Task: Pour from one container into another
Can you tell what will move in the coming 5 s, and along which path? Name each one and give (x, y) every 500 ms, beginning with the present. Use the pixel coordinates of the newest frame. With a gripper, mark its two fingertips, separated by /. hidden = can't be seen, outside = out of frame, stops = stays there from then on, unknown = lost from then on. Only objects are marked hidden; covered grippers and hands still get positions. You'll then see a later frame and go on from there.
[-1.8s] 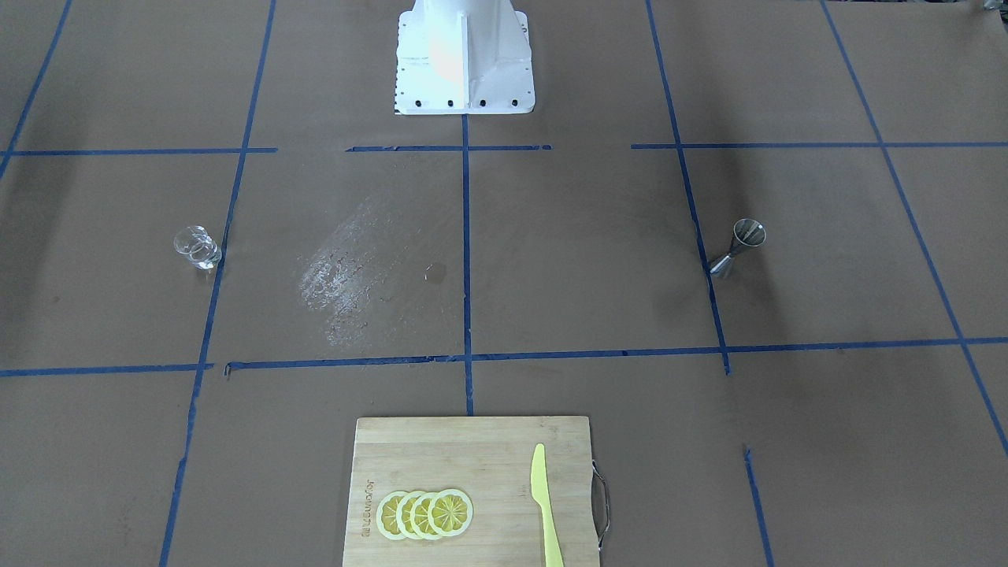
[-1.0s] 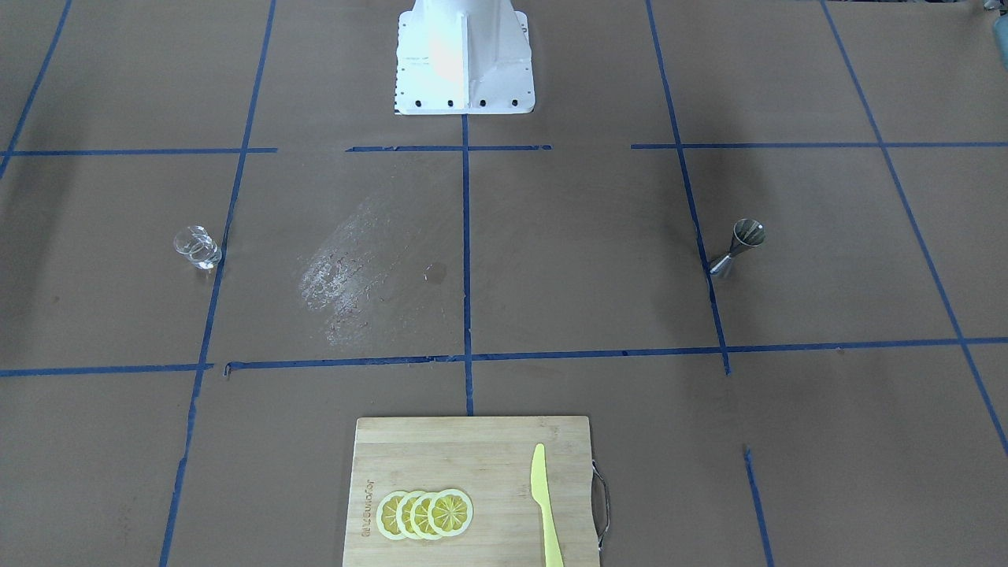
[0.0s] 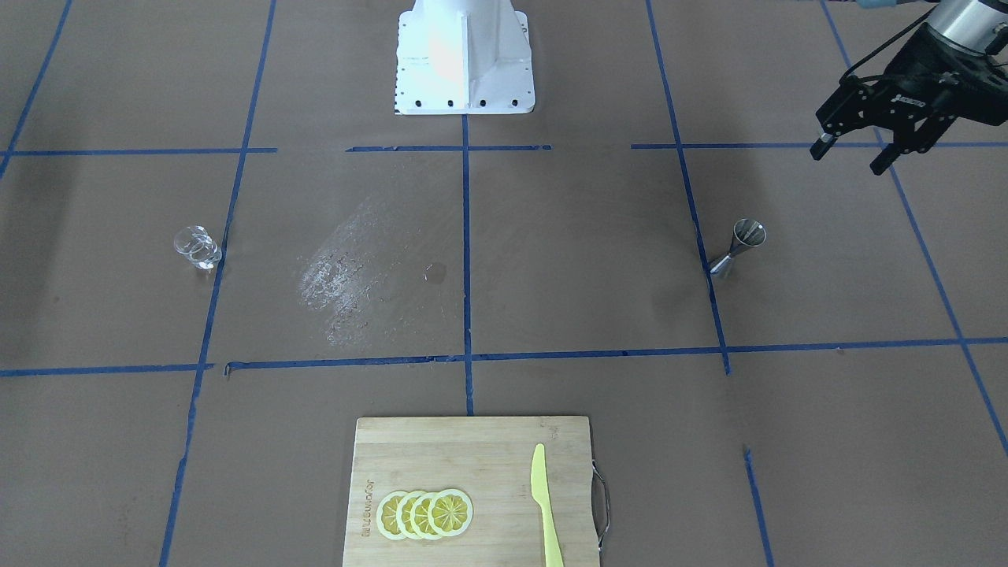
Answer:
robot's left gripper: (875, 172)/(818, 158) (801, 182)/(751, 175) (779, 194)/(727, 192) (778, 211)/(726, 215) (763, 241)/(713, 247) (775, 257)/(728, 265) (768, 260)/(722, 269) (758, 260)/(718, 268) (761, 261)/(724, 268) (766, 261)/(729, 268) (758, 262)/(723, 269)

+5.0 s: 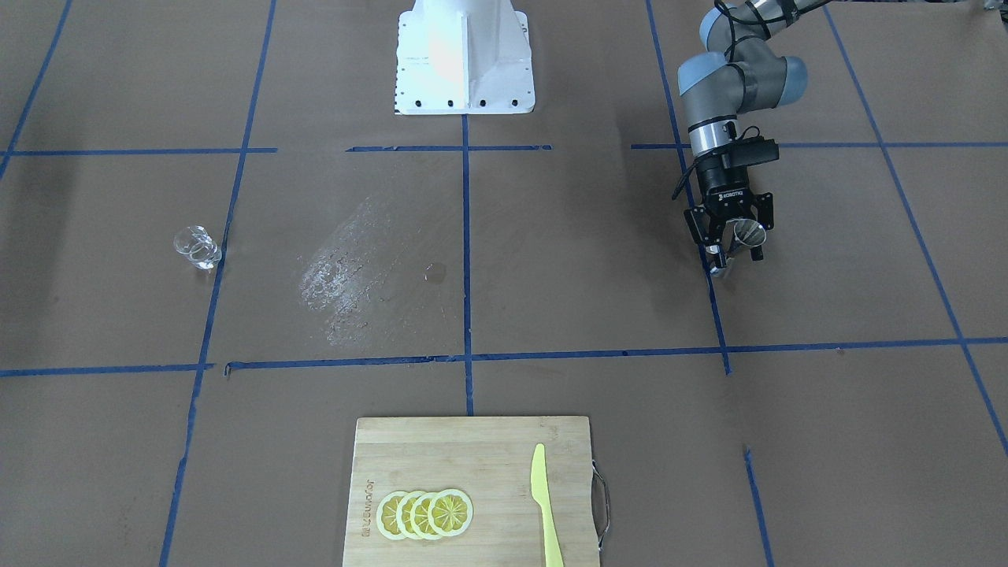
steel jigger: (737, 247) (737, 247) (737, 247) (737, 247) (737, 247) (737, 246) (736, 239) (736, 233) (706, 218) (667, 199) (645, 193)
robot's left gripper: (757, 262)/(723, 269) (752, 264)/(724, 269) (750, 265)/(725, 270) (748, 265)/(724, 270) (746, 266)/(724, 271) (747, 267)/(726, 271) (743, 267)/(731, 269) (734, 252)/(722, 253) (709, 240)/(696, 240) (663, 228)/(649, 226) (632, 214)/(617, 211)
robot's right gripper: outside outside outside outside outside outside outside outside outside (39, 185)/outside (110, 192)/(54, 197)

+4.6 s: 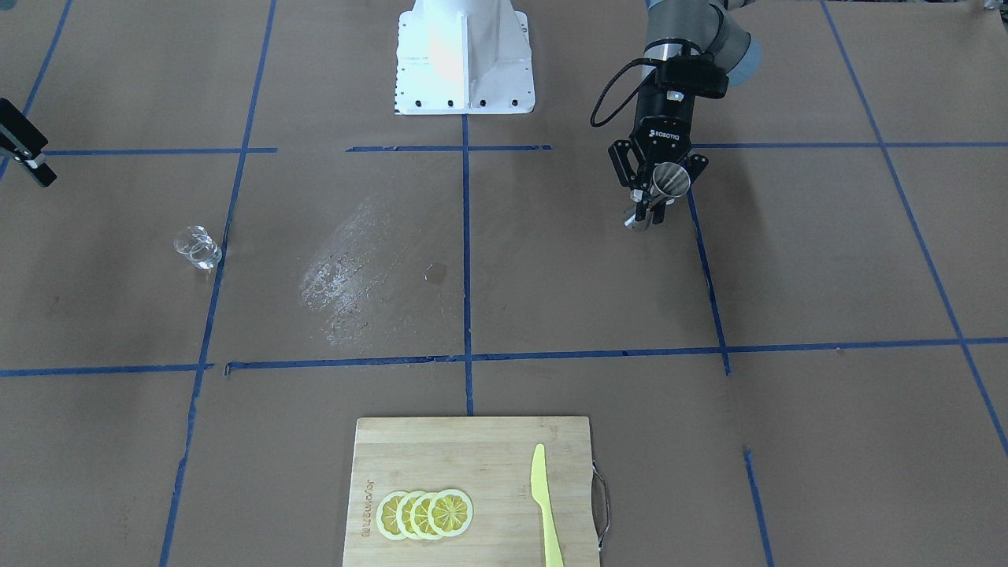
steel jigger: (658, 195) (641, 192) (624, 189) (616, 187) stops
robot's left gripper: (656, 223)/(642, 221) (624, 214)/(610, 210) (614, 216)/(599, 212) stops
robot's right gripper: (52, 185)/outside (129, 194)/(74, 198) (196, 198)/(139, 202) (203, 214)/(145, 215) (212, 227)/(155, 229) (222, 238)/(166, 239) (234, 245)/(178, 247) (230, 248)/(174, 250) (225, 257)/(168, 258) (231, 259)/(174, 260) (233, 262)/(184, 264)

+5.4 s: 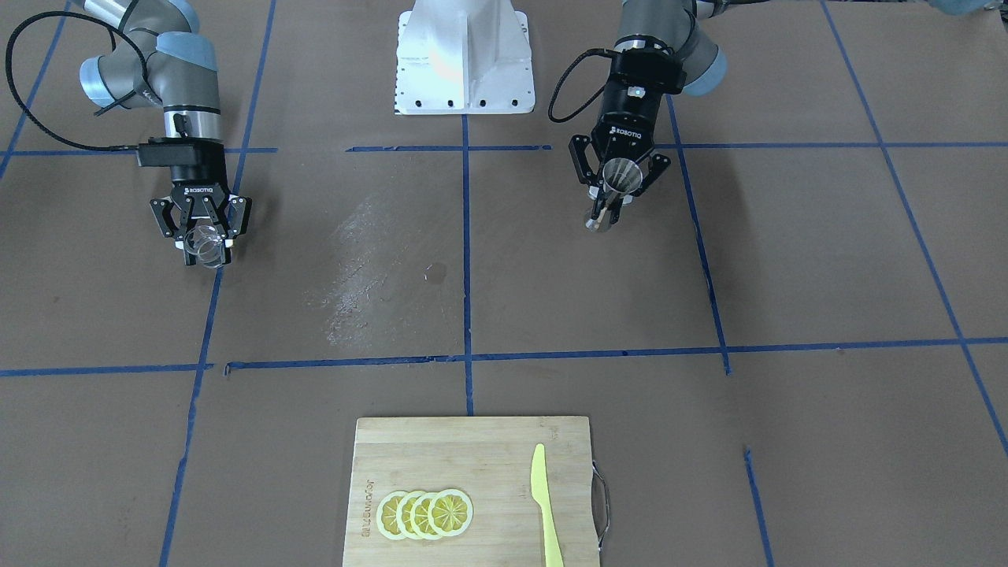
steel jigger: (614, 192) (584, 195) (554, 197) (521, 202) (485, 210) (455, 215) (431, 216) (412, 217) (405, 214) (398, 212) (397, 211)
clear glass cup: (205, 244) (224, 239) (244, 233) (266, 224) (291, 213) (311, 206) (326, 201) (337, 199) stops
robot's left gripper: (611, 222)/(596, 218) (610, 222)/(596, 219) (569, 223)/(554, 219) (519, 230)/(505, 225) (486, 239)/(473, 233) (451, 245)/(439, 239) (427, 246)/(416, 240) (410, 244)/(398, 237) (399, 238)/(388, 231) stops
robot's right gripper: (226, 265)/(195, 266) (225, 258)/(192, 261) (256, 254)/(218, 261) (301, 246)/(265, 255) (317, 233)/(281, 242) (338, 230)/(303, 237) (355, 225)/(320, 232) stops

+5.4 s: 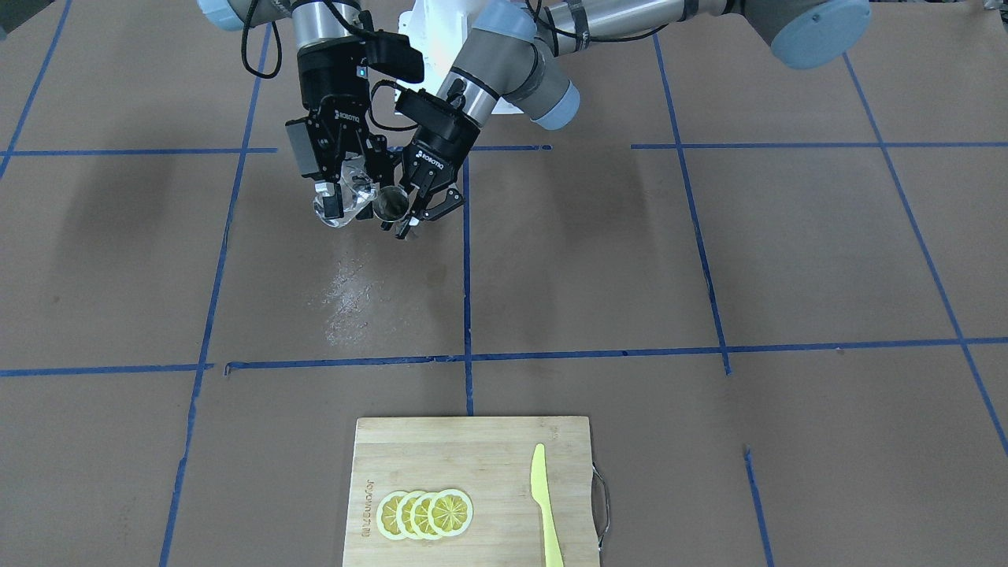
steel jigger: (397, 211) (397, 211) (397, 211) (397, 211) (397, 211) (397, 211) (397, 210) (397, 210) (398, 209) (411, 203) (452, 206)
clear glass cup: (345, 195) (348, 191) (347, 189) (346, 188) (345, 187) (345, 185) (346, 183) (346, 180) (338, 175) (269, 185) (201, 199)
robot's left gripper: (396, 237)/(384, 230) (395, 236)/(384, 229) (395, 237)/(384, 229) (395, 237)/(384, 229) (396, 237)/(384, 230) (395, 237)/(384, 229) (395, 236)/(384, 229) (394, 235)/(383, 228) (397, 238)/(385, 231) (403, 233)/(391, 225) (423, 229)/(411, 221)
robot's right gripper: (364, 221)/(338, 221) (367, 216)/(345, 214) (366, 215)/(345, 211) (363, 214)/(344, 209) (363, 212)/(344, 207) (363, 210)/(345, 204) (369, 209)/(347, 203) (369, 210)/(341, 206) (366, 206)/(327, 203) (308, 204)/(259, 202) (211, 241)/(159, 239)

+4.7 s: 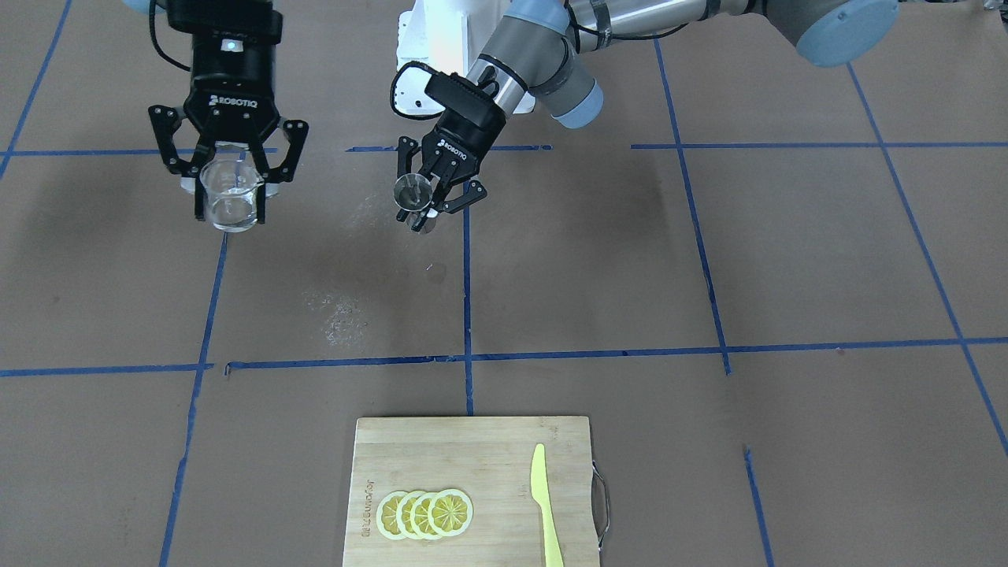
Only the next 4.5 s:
steel jigger: (417, 200) (486, 212) (592, 242) (685, 264) (739, 265) (793, 266) (793, 257) (771, 246) (753, 242) (735, 239)
clear glass cup: (232, 191) (172, 208) (124, 218) (108, 222) (115, 221) (122, 221) (134, 217) (144, 213) stops
robot's left gripper: (412, 229)/(399, 221) (464, 236)/(450, 228) (582, 277)/(567, 271) (712, 292)/(698, 290) (798, 289)/(785, 290) (810, 291)/(797, 293) (796, 279)/(784, 281) (771, 268)/(759, 270) (746, 264)/(734, 265) (736, 261)/(724, 262)
robot's right gripper: (258, 226)/(205, 224) (186, 247)/(135, 243) (146, 256)/(100, 250) (121, 259)/(81, 251) (125, 259)/(89, 253) (129, 252)/(96, 250) (162, 244)/(128, 242) (164, 241)/(130, 239) stops

